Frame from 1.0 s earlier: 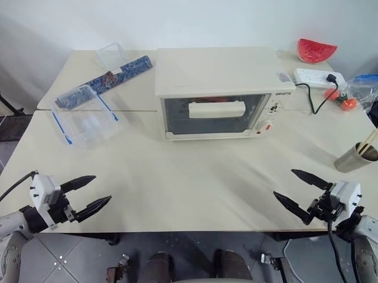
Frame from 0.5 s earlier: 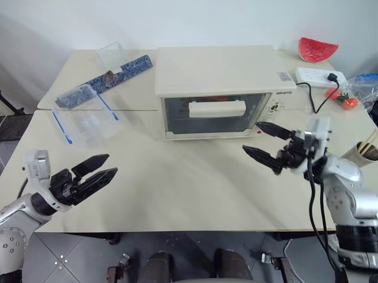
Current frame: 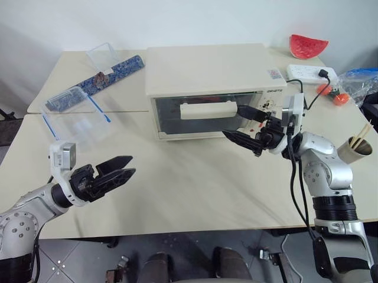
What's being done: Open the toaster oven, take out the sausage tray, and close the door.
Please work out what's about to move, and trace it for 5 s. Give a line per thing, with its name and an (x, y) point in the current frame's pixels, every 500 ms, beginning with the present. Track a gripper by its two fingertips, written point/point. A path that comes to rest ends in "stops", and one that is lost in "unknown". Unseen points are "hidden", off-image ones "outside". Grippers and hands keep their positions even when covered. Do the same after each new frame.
glass oven door with white handle: (205, 114) (208, 123) (210, 134) (211, 144) (211, 155) (208, 160) (207, 161) (205, 162) (205, 162) (206, 162) (208, 161)
metal baking tray: (201, 102) (201, 102) (204, 102) (207, 102) (209, 102) (206, 102) (204, 102) (202, 104) (202, 114) (204, 135) (212, 137)
red sausage: (204, 98) (204, 98) (207, 98) (209, 98) (212, 98) (209, 98) (207, 98) (205, 100) (205, 109) (208, 129) (216, 128)
left gripper: (133, 157)/(136, 169) (131, 149)/(136, 164) (147, 118)/(151, 124) (169, 126)/(171, 129) (179, 152)/(180, 154) (169, 156)/(173, 163) (141, 146)/(155, 167) (146, 143)/(160, 164) (147, 140)/(160, 161) (143, 136)/(157, 155) (151, 145)/(159, 153)
right gripper: (232, 108)/(221, 131) (230, 124)/(221, 153) (232, 141)/(221, 173) (252, 145)/(237, 175) (283, 145)/(264, 173) (261, 121)/(245, 141) (215, 99)/(213, 104) (209, 109)/(209, 112) (209, 124)/(209, 126) (213, 148)/(213, 151) (221, 152)/(221, 154)

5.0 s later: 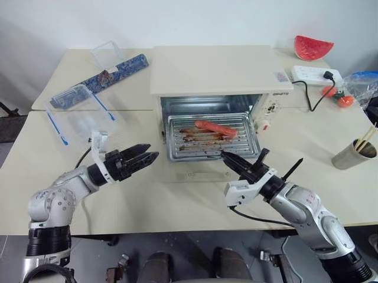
glass oven door with white handle: (208, 161) (208, 161) (209, 161) (209, 160) (207, 161) (206, 161) (205, 160) (211, 141) (214, 116) (218, 116) (222, 116)
metal baking tray: (212, 137) (207, 149) (202, 153) (193, 157) (147, 167) (108, 173) (88, 172) (91, 170) (127, 174) (198, 174) (217, 174)
red sausage: (216, 128) (209, 139) (204, 142) (194, 145) (148, 153) (110, 157) (90, 156) (93, 154) (130, 160) (202, 165) (224, 169)
left gripper: (151, 145)/(159, 153) (173, 149)/(176, 153) (181, 154)/(181, 157) (172, 161)/(170, 165) (127, 175)/(127, 179) (94, 184)/(95, 188) (79, 185)/(81, 188) (81, 182)/(83, 185) (111, 181)/(112, 184) (175, 173)/(175, 176) (196, 172)/(195, 174)
right gripper: (221, 152)/(221, 154) (218, 161)/(217, 164) (215, 164)/(214, 171) (220, 164)/(217, 179) (250, 166)/(245, 185) (260, 167)/(257, 176) (250, 165)/(250, 166) (251, 149)/(252, 151) (263, 143)/(261, 149) (288, 183)/(279, 205) (289, 188)/(277, 217)

